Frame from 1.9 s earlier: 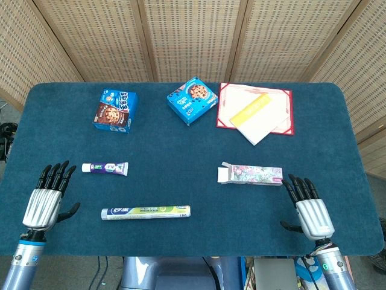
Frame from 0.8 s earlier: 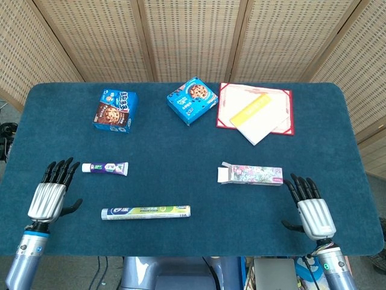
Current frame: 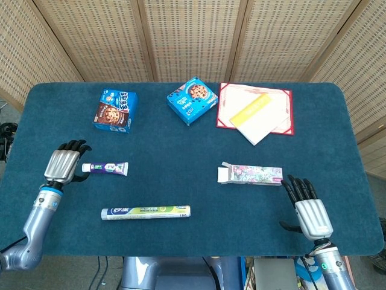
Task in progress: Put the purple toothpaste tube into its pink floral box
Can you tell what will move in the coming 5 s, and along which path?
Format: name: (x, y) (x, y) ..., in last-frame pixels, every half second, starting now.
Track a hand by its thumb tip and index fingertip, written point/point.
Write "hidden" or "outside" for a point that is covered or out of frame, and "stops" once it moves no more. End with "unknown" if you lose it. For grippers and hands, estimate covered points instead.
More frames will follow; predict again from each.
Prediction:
purple toothpaste tube: (106, 169) (106, 169) (106, 169) (106, 169) (106, 169) (107, 168) (110, 164) (113, 158) (115, 155) stops
left robot hand: (89, 173)/(91, 149) (92, 175)/(94, 154) (90, 176)/(92, 156) (96, 177)/(98, 159) (99, 178)/(101, 162) (101, 176)/(101, 164) (103, 171)/(104, 160) (105, 165)/(106, 153) (107, 161)/(107, 150) stops
right robot hand: (280, 222)/(282, 181) (282, 220)/(285, 179) (282, 220)/(285, 179) (282, 220)/(286, 178) (283, 219)/(287, 178) (284, 219)/(289, 177) (284, 217)/(290, 176) (283, 216)/(289, 175) (273, 207)/(275, 166) (262, 195)/(261, 156) (260, 193)/(259, 156)

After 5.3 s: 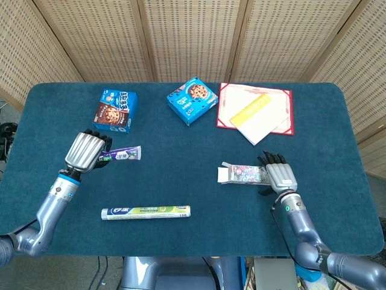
purple toothpaste tube: (116, 155) (115, 154) (114, 153) (120, 155) (132, 157) (143, 159) (155, 164) (161, 169) (164, 173) (167, 175) (173, 175)
pink floral box: (251, 175) (251, 175) (248, 176) (243, 175) (234, 176) (227, 179) (221, 180) (218, 181) (215, 182) (213, 183) (210, 184)
left robot hand: (108, 161)/(109, 150) (107, 161)/(108, 150) (107, 160)/(107, 149) (112, 161)/(112, 150) (123, 163)/(123, 152) (134, 165)/(134, 154) (146, 170)/(145, 158) (153, 174)/(152, 164) (155, 178)/(155, 167) (159, 180)/(159, 169) (165, 180)/(165, 170)
right robot hand: (259, 192)/(258, 157) (255, 190)/(255, 162) (249, 186)/(252, 165) (244, 185)/(248, 165) (235, 186)/(241, 166) (228, 189)/(234, 168) (222, 191)/(227, 170) (219, 192)/(224, 171) (217, 193)/(222, 172) (215, 194)/(220, 173) (213, 195)/(218, 173)

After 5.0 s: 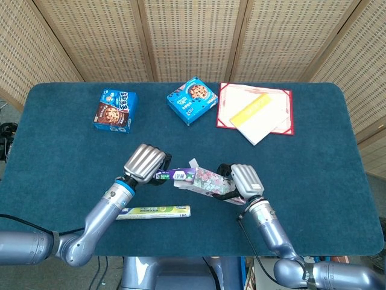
purple toothpaste tube: (173, 175) (176, 176) (171, 175) (170, 177) (174, 177) (176, 176) (176, 175) (177, 173) (180, 176) (184, 179) (191, 181)
pink floral box: (210, 184) (209, 184) (208, 185) (208, 185) (207, 186) (209, 187) (209, 187) (207, 188) (206, 188) (204, 189) (203, 190)
left robot hand: (165, 180)/(165, 170) (169, 182)/(169, 172) (163, 181)/(163, 170) (163, 182)/(162, 172) (167, 182)/(166, 172) (168, 181)/(167, 171) (168, 180)/(167, 169) (168, 178)/(166, 167) (170, 180)/(169, 170) (174, 183)/(173, 172) (180, 183)/(180, 172)
right robot hand: (213, 195)/(218, 173) (210, 195)/(215, 173) (210, 195)/(215, 173) (211, 195)/(215, 173) (210, 197)/(215, 175) (212, 198)/(216, 175) (212, 199)/(216, 176) (210, 199)/(215, 176) (209, 200)/(213, 177) (207, 202)/(211, 178) (205, 202)/(209, 178)

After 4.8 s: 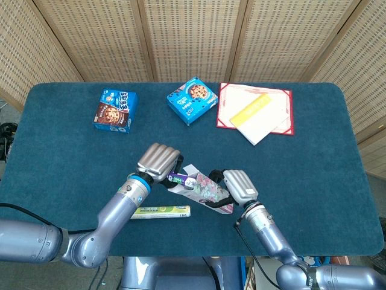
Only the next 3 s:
purple toothpaste tube: (187, 181) (196, 182) (209, 184) hidden hidden hidden hidden
pink floral box: (203, 190) (202, 188) (207, 184) (232, 178) (258, 182) (272, 192) (276, 198)
left robot hand: (177, 184)/(176, 173) (186, 183)/(186, 172) (189, 172)/(195, 159) (169, 165)/(175, 152) (135, 169)/(142, 156) (105, 179)/(111, 165) (95, 187)/(100, 172)
right robot hand: (205, 203)/(209, 179) (204, 201)/(208, 177) (210, 196)/(214, 172) (234, 190)/(238, 167) (263, 194)/(265, 172) (277, 203)/(279, 182) (283, 211)/(283, 183)

